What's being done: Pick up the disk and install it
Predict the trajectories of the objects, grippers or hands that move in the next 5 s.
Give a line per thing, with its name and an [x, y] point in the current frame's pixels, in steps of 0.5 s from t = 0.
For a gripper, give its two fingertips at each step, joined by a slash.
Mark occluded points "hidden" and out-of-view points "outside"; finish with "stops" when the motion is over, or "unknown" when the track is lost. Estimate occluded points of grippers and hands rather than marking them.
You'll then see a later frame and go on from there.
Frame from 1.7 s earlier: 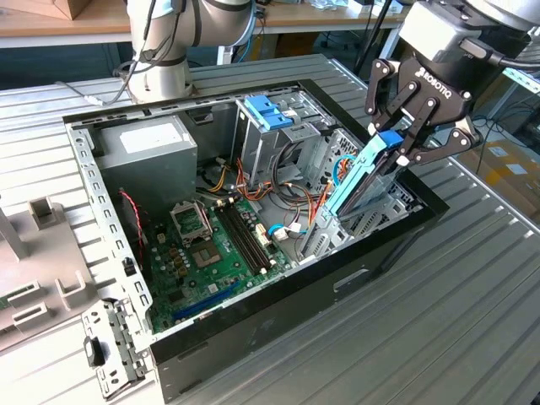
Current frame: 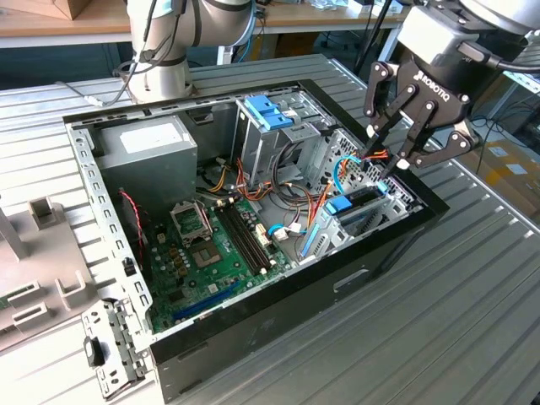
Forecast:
gripper: [369, 153]/[387, 173] [376, 162]/[379, 165] [377, 163]/[378, 164] [377, 164]/[377, 164] [377, 164]/[377, 164] [376, 166]/[377, 166] [376, 168]/[376, 168] [376, 171]/[376, 171] stops

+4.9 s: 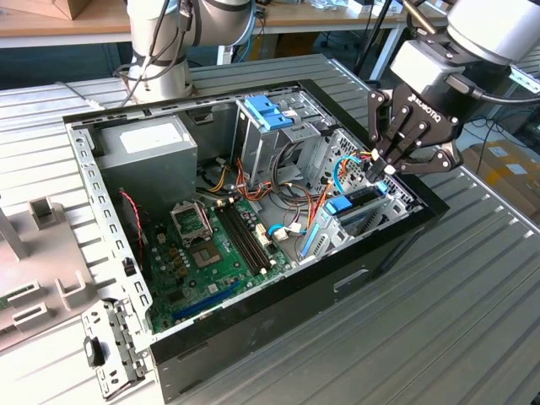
gripper: [375, 175]/[375, 175] [375, 176]/[375, 177] [375, 177]/[376, 177] [375, 178]/[376, 178] [376, 179]/[377, 179] [378, 179]/[378, 180] [379, 180]/[380, 180] [381, 180]/[381, 180] [383, 180]/[383, 180] stops

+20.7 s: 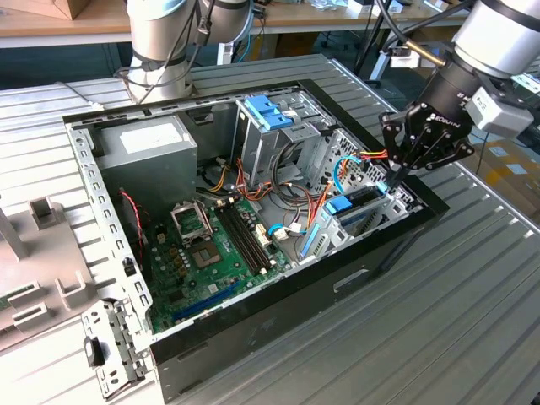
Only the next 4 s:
gripper: [393, 179]/[394, 179] [393, 178]/[393, 178] [393, 178]/[393, 178] [388, 177]/[398, 179] [385, 176]/[402, 179] [386, 174]/[403, 177] [387, 172]/[403, 176] stops

